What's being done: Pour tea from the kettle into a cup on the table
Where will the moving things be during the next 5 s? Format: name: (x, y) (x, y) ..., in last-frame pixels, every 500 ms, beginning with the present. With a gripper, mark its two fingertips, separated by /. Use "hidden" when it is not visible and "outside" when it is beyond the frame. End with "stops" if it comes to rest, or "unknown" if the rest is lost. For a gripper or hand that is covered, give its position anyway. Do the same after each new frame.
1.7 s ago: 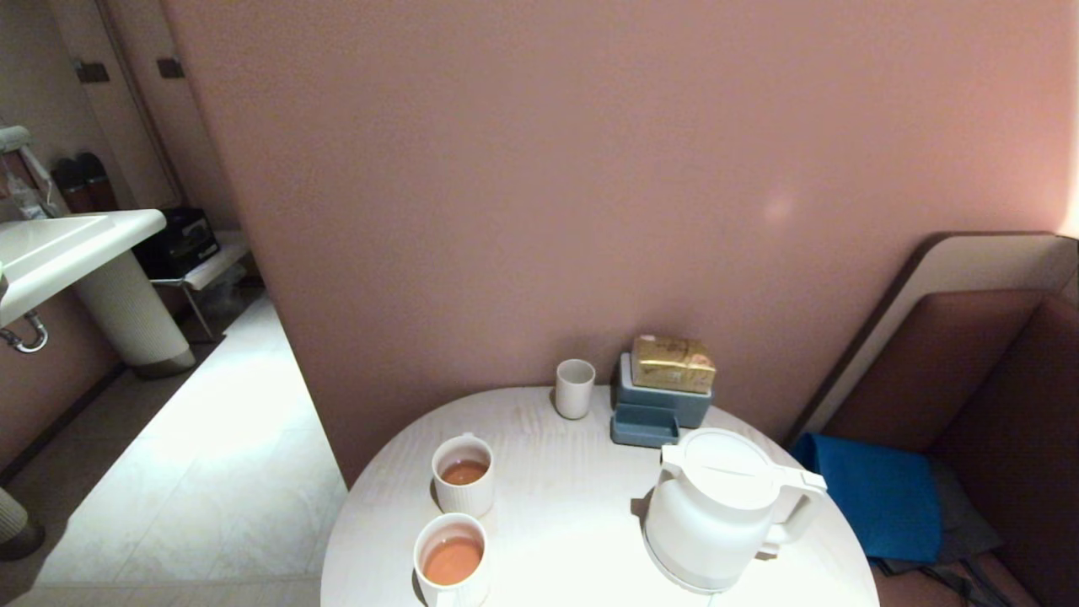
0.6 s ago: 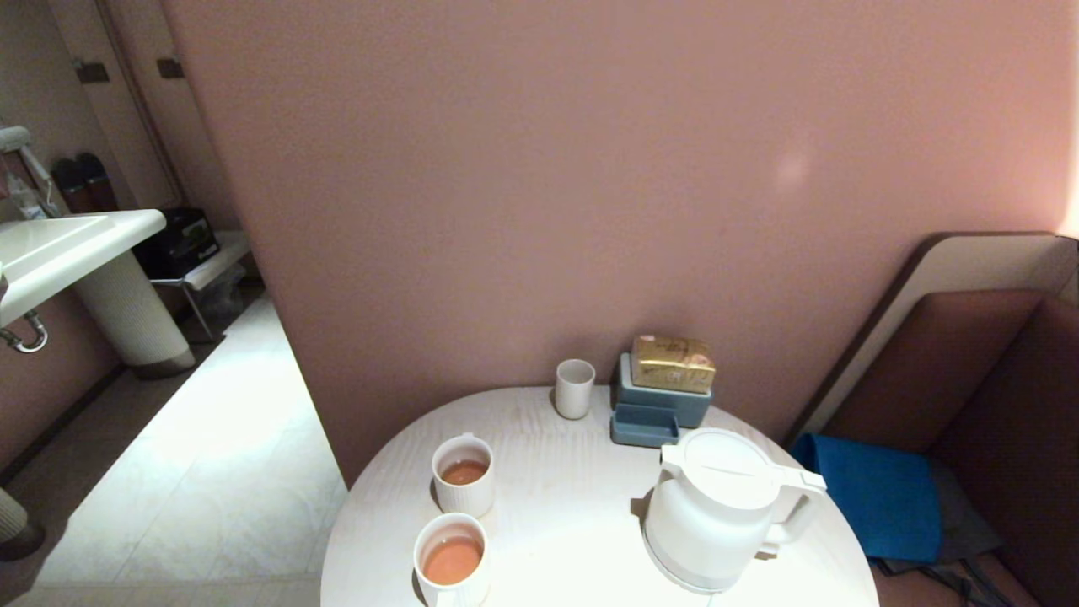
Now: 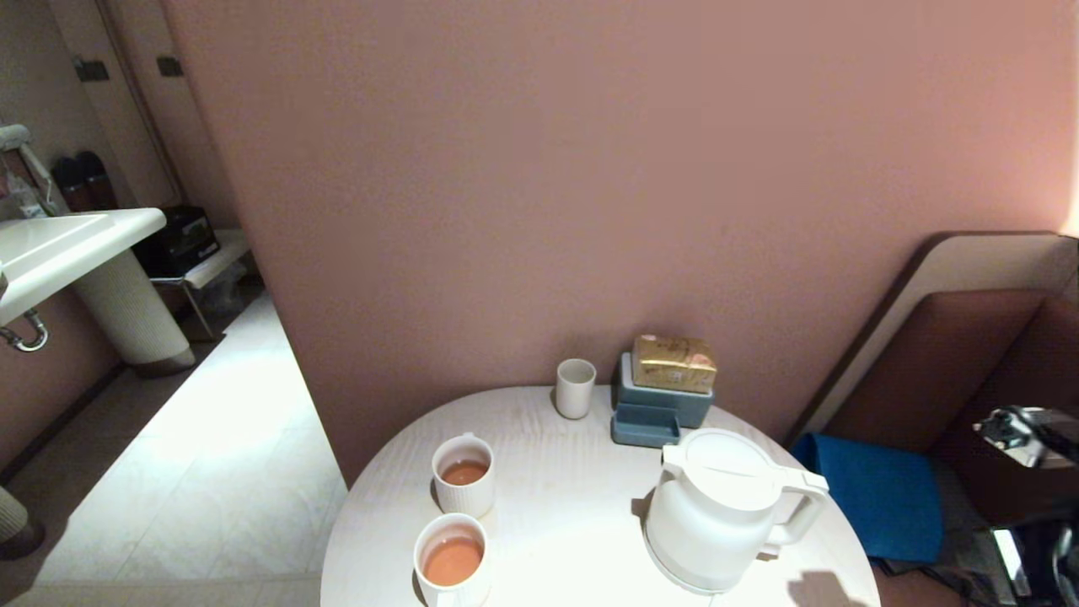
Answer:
white electric kettle: (720, 509) (720, 509) (720, 509) (720, 509) (727, 495) (737, 475) (744, 459) stops
robot's right gripper: (961, 554)/(964, 554) (919, 605)/(921, 605) (882, 593)/(884, 593) (869, 586)/(871, 586) (868, 585)/(871, 585) (869, 585)/(871, 584) (873, 578)/(875, 578) (859, 510)/(861, 510) (870, 507)/(872, 507) (848, 494)/(892, 496) (815, 459)/(879, 463)

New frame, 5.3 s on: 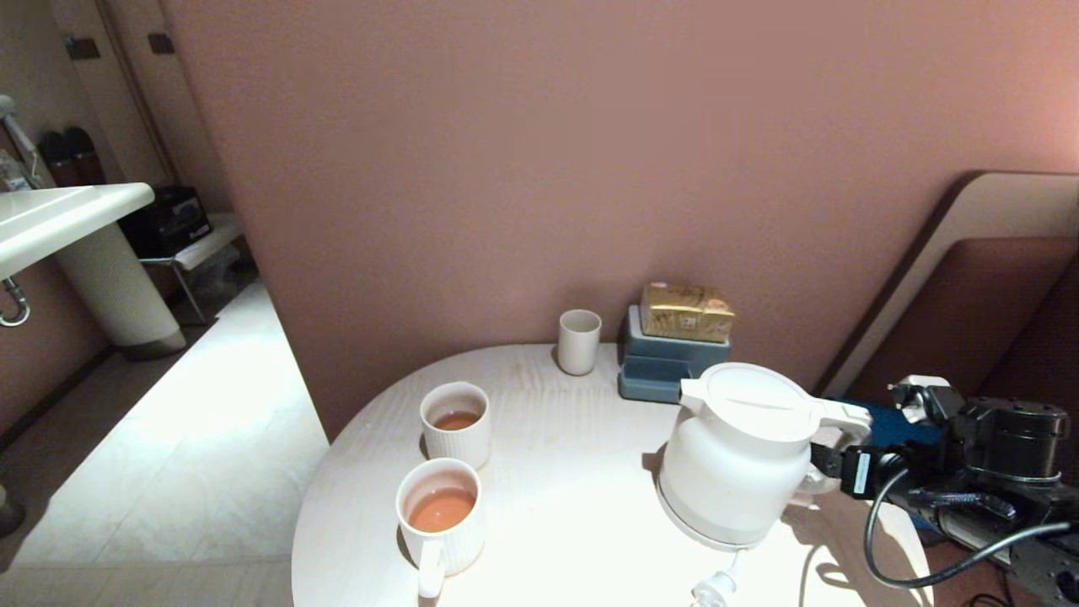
white electric kettle: (747, 452) (747, 452) (747, 452) (747, 452) (747, 452) (747, 452) (748, 450) (750, 447) (747, 445) (749, 384) (688, 344)
robot's right gripper: (801, 441)/(870, 446) (795, 435)/(866, 440) (798, 431)/(863, 435) (798, 415)/(868, 420) (813, 412)/(866, 415) (800, 414)/(866, 417) (802, 413)/(861, 416) (823, 403)/(834, 404) (815, 395)/(827, 395) (826, 341)/(838, 343) (776, 285)/(789, 286)

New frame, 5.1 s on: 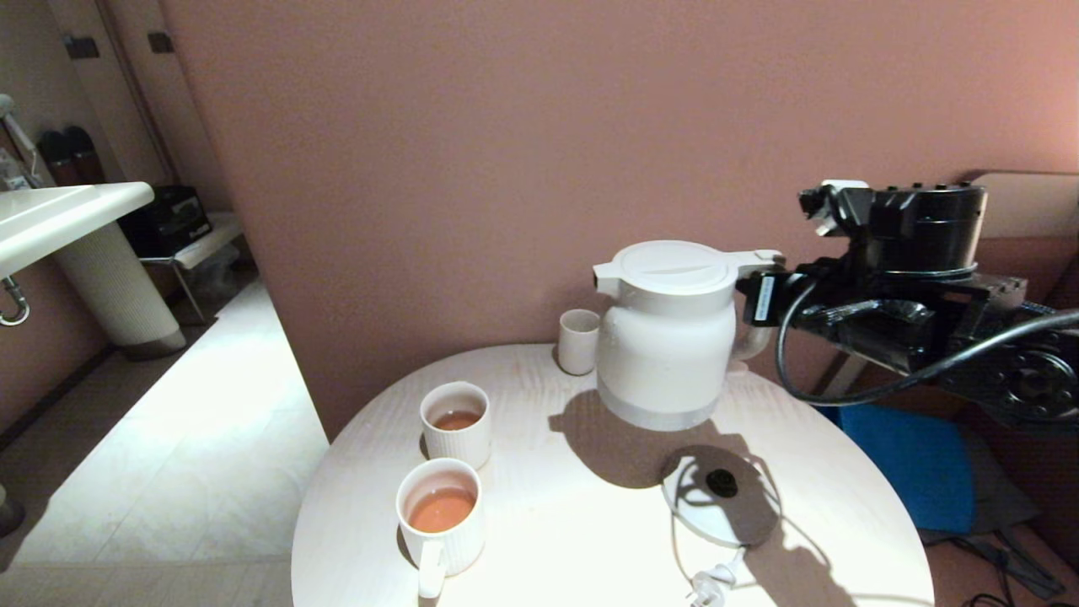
white electric kettle: (671, 334) (589, 349) (556, 358) (553, 348) (545, 339) (545, 354) (550, 369) stops
robot's right gripper: (749, 278)/(762, 278) (662, 284)/(675, 284) (624, 295)/(636, 293) (617, 278)/(630, 274) (601, 248)/(613, 243) (592, 262)/(603, 256) (588, 285)/(598, 277) (580, 279)/(589, 271) stops

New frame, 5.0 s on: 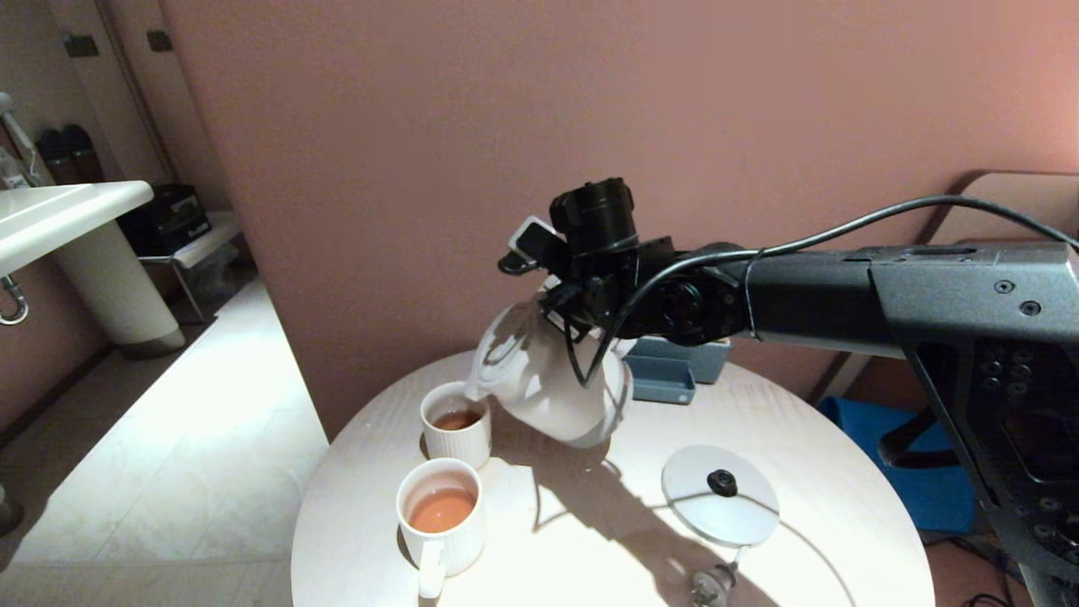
robot's right gripper: (575, 285)/(583, 276) (572, 289)/(580, 280) (573, 289)/(581, 280) (571, 290)/(578, 281) (568, 285)/(575, 276) (561, 285)/(567, 275) (559, 278)/(565, 268) (561, 275)/(567, 265) (562, 270)/(568, 259) stops

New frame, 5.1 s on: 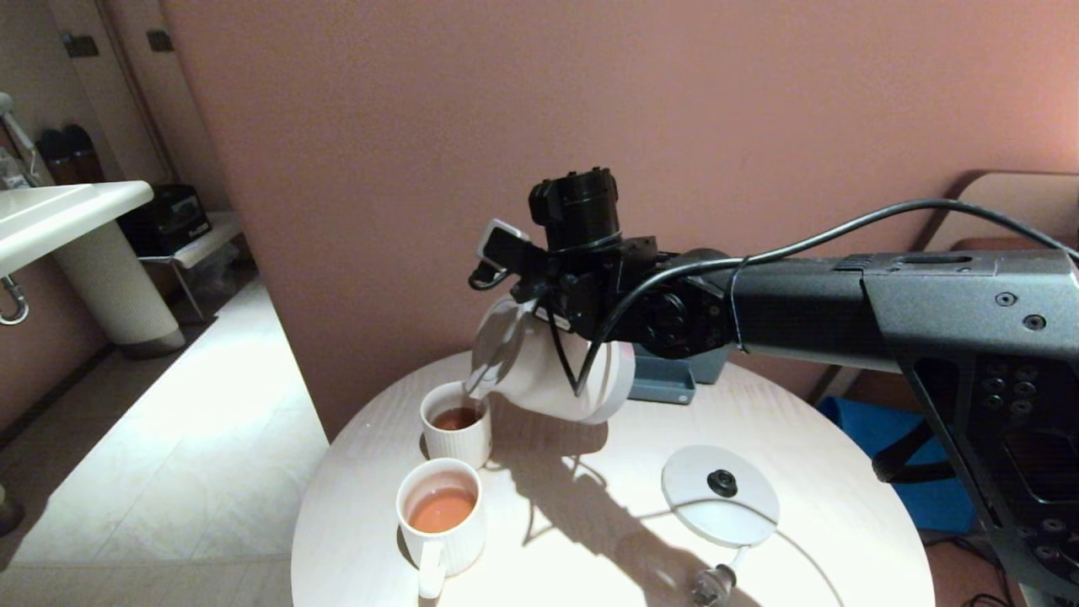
white electric kettle: (551, 356) (549, 354) (541, 356) (526, 351) (509, 359) (504, 377) (511, 389) (517, 402) (521, 407) stops
robot's right gripper: (565, 265)/(571, 255) (565, 265)/(570, 255) (558, 270)/(564, 260) (554, 267)/(562, 259) (550, 270)/(559, 261) (536, 278)/(544, 268) (541, 283)/(549, 272) (549, 300)/(557, 290) (551, 302)/(559, 291) (544, 306)/(551, 294) (540, 306)/(546, 294)

